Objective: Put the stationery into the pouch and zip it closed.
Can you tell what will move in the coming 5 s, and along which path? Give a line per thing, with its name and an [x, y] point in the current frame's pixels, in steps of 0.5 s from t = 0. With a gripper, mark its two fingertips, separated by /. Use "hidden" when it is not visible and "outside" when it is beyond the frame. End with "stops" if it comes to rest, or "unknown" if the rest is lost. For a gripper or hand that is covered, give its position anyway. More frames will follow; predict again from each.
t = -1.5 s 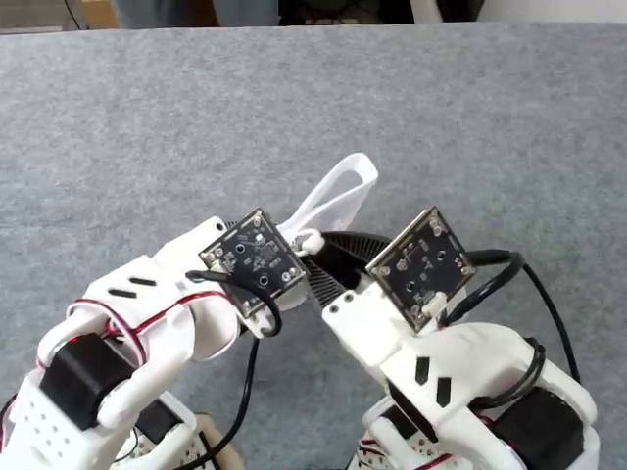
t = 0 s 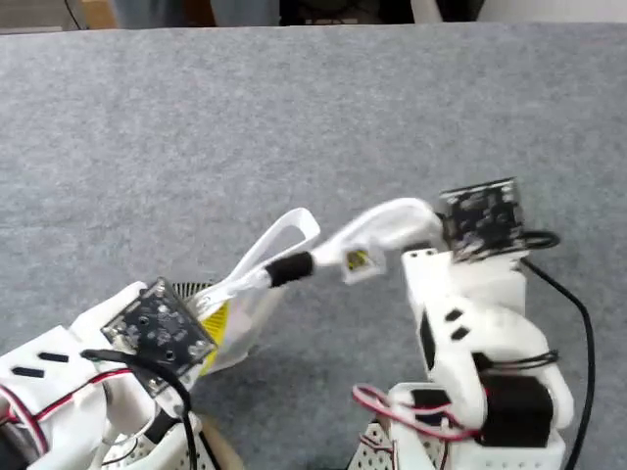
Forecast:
translucent zipper pouch: [247, 297] [241, 289] [235, 281] [234, 281] [234, 281] stops
left gripper: [222, 290]/[228, 297] [219, 269]/[225, 276] [216, 249]/[221, 256] [214, 249]/[220, 256] [213, 249]/[219, 256] [211, 250]/[217, 257] [208, 253]/[215, 260] [206, 256]/[213, 262] [206, 256]/[213, 262] [206, 256]/[213, 262] [205, 261]/[212, 268]
right gripper: [430, 224]/[440, 216] [361, 260]/[378, 239] [291, 296]/[315, 262] [268, 283]/[292, 249] [244, 270]/[269, 235] [231, 265]/[253, 236] [224, 266]/[242, 246] [217, 267]/[231, 257] [248, 267]/[253, 258] [227, 293]/[251, 253] [223, 293]/[243, 258]

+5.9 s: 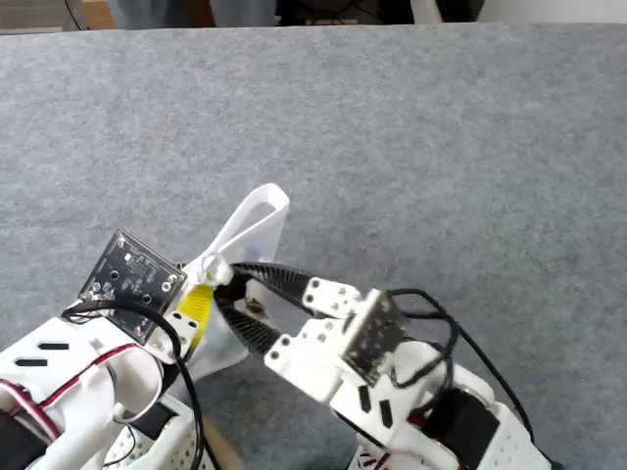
translucent zipper pouch: [229, 287] [237, 286] [252, 284] [253, 298] [255, 303] [265, 310] [268, 315] [280, 323] [285, 326] [278, 315] [274, 307]
left gripper: [205, 271]/[212, 279] [217, 271]/[224, 278] [235, 277]/[242, 284] [227, 299]/[233, 307] [224, 305]/[230, 313] [235, 314]/[241, 324] [244, 327]/[249, 337] [255, 335]/[258, 344] [258, 334]/[261, 343] [249, 317]/[253, 326] [242, 308]/[247, 317]
right gripper: [216, 293]/[230, 267] [258, 270]/[278, 244] [329, 238]/[344, 220] [417, 211]/[427, 207] [394, 233]/[438, 209] [347, 276]/[394, 235] [318, 292]/[358, 243] [321, 321]/[343, 272] [321, 336]/[329, 292] [325, 334]/[336, 294] [322, 321]/[337, 289]

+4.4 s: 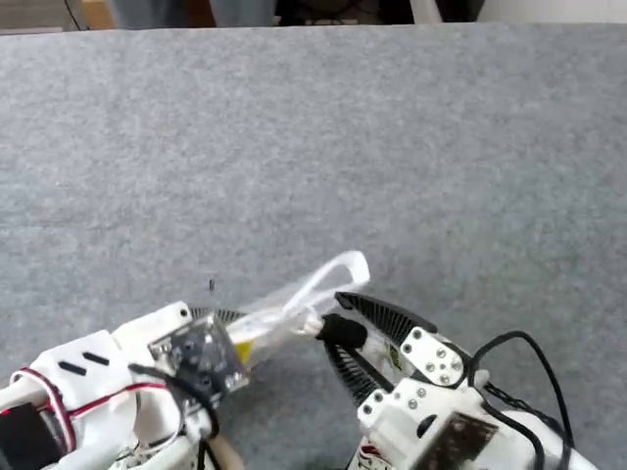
translucent zipper pouch: [279, 316] [274, 307] [274, 307] [274, 307] [277, 305] [277, 305] [277, 305] [275, 302] [271, 305] [272, 306] [277, 300]
left gripper: [251, 319]/[255, 328] [242, 308]/[247, 317] [242, 308]/[247, 317] [242, 308]/[247, 317] [245, 305]/[250, 314] [245, 305]/[250, 314] [245, 305]/[250, 314] [243, 304]/[248, 313] [238, 308]/[243, 316] [239, 306]/[244, 315] [243, 300]/[248, 308]
right gripper: [326, 337]/[336, 295] [322, 324]/[336, 293] [320, 308]/[343, 273] [309, 307]/[328, 271] [300, 332]/[319, 287] [288, 324]/[306, 290] [278, 318]/[295, 293] [301, 300]/[314, 284] [342, 271]/[350, 265] [342, 279]/[353, 265] [314, 311]/[333, 280]

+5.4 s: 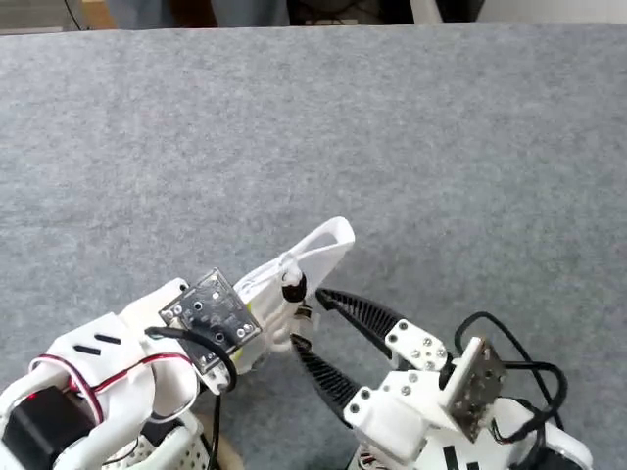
translucent zipper pouch: [280, 295] [278, 292] [277, 291] [276, 290] [276, 290] [276, 293] [281, 295] [285, 298] [285, 308] [292, 313] [298, 309]
left gripper: [246, 295]/[252, 303] [244, 292]/[249, 300] [243, 291]/[249, 299] [242, 290]/[248, 298] [242, 291]/[248, 299] [242, 296]/[248, 303] [246, 299]/[252, 307] [247, 305]/[253, 313] [236, 314]/[248, 323] [233, 300]/[272, 318] [222, 281]/[283, 299]
right gripper: [292, 336]/[317, 293] [274, 313]/[298, 272] [272, 290]/[300, 251] [271, 288]/[297, 252] [274, 285]/[293, 260] [303, 276]/[314, 250] [343, 268]/[352, 244] [378, 261]/[387, 240] [398, 250]/[411, 236] [411, 212]/[445, 194] [426, 183]/[468, 165]

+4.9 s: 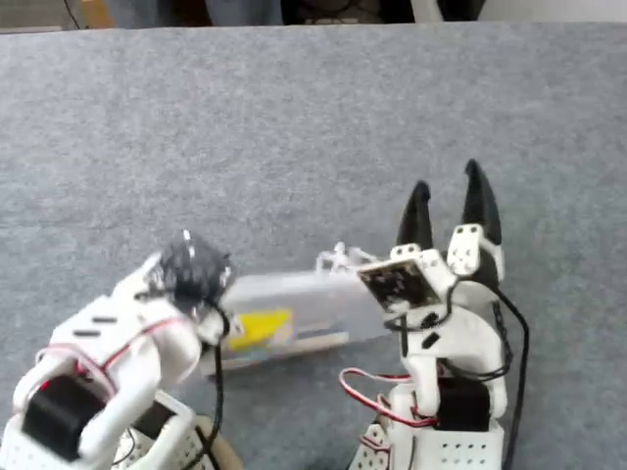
translucent zipper pouch: [298, 317] [299, 277] stops
left gripper: [230, 289]/[291, 314] [188, 250]/[250, 238] [116, 269]/[131, 267] [120, 306]/[130, 306] [119, 318]/[127, 318] stops
right gripper: [422, 182]/[472, 161] [440, 186]/[450, 184] [426, 253]/[435, 250] [441, 293]/[450, 290] [441, 297]/[450, 294] [444, 313]/[453, 312] [446, 319]/[455, 317] stops

